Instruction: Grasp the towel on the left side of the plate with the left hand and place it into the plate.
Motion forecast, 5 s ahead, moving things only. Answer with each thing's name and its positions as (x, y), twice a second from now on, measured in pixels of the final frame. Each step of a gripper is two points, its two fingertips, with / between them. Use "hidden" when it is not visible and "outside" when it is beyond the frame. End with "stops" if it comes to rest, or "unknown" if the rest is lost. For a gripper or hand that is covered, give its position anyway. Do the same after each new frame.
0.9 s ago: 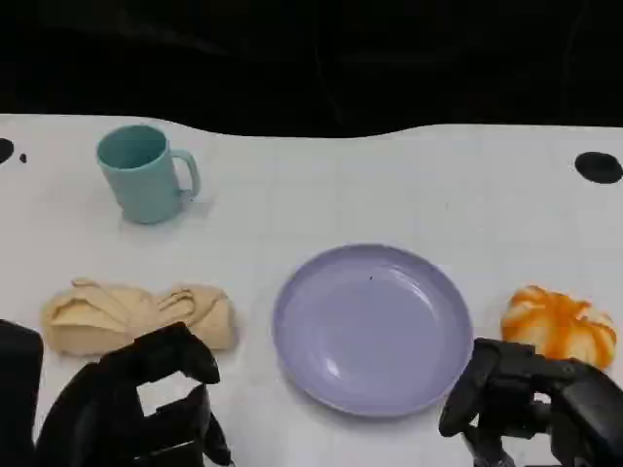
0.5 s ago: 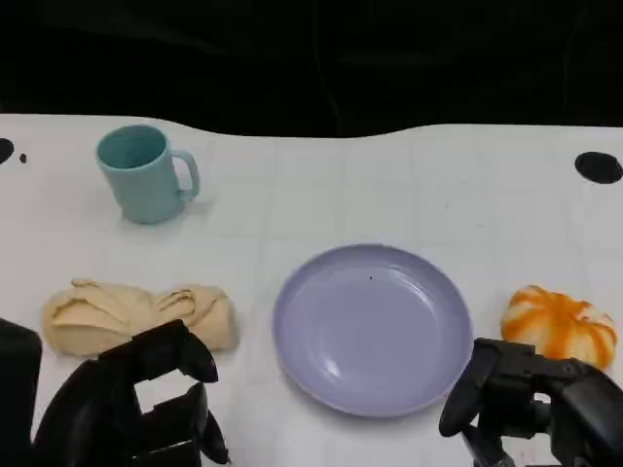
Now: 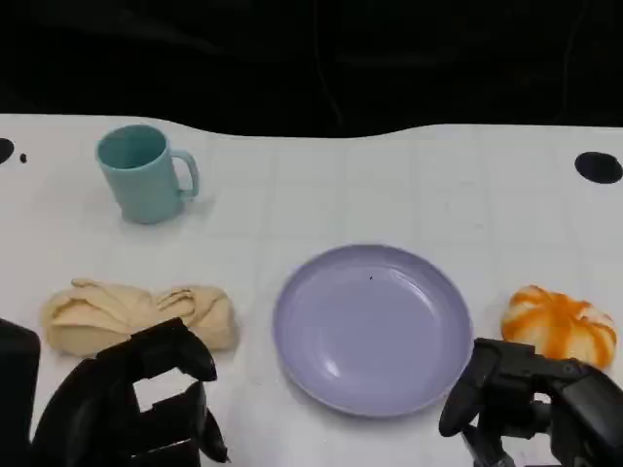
rolled beige towel: (138, 318) (138, 318) (138, 318) (138, 318) (138, 318) (138, 318) (150, 318) (156, 318) (148, 279) (241, 259) (325, 268)
left black robot gripper: (224, 459)/(212, 378) (221, 407)/(223, 327) (218, 365)/(207, 265) (186, 352)/(188, 225) (164, 334)/(172, 233) (157, 339)/(168, 260) (167, 339)/(185, 287) (172, 342)/(190, 289) (167, 311)/(165, 240) (253, 297)/(260, 215) (329, 307)/(347, 225)
right black robot gripper: (485, 465)/(445, 432) (483, 465)/(443, 432) (474, 465)/(434, 437) (472, 465)/(433, 434) (474, 465)/(433, 437) stops

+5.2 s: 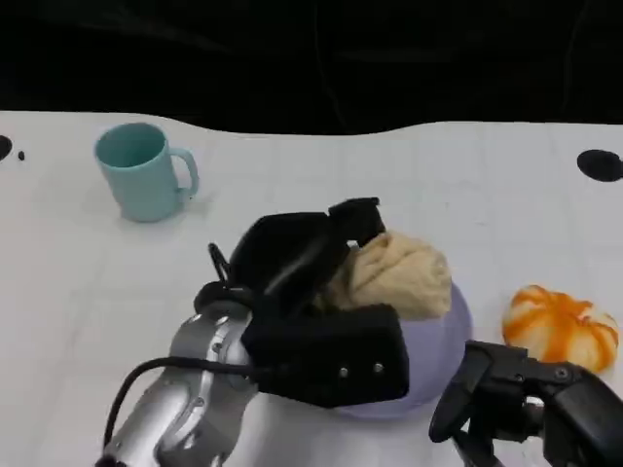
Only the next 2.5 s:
rolled beige towel: (356, 279) (359, 313) (359, 320) stops
left black robot gripper: (356, 317)/(380, 238) (361, 338)/(406, 243) (349, 329)/(404, 222) (319, 334)/(360, 227) (275, 359)/(310, 281) (225, 426)/(250, 375)

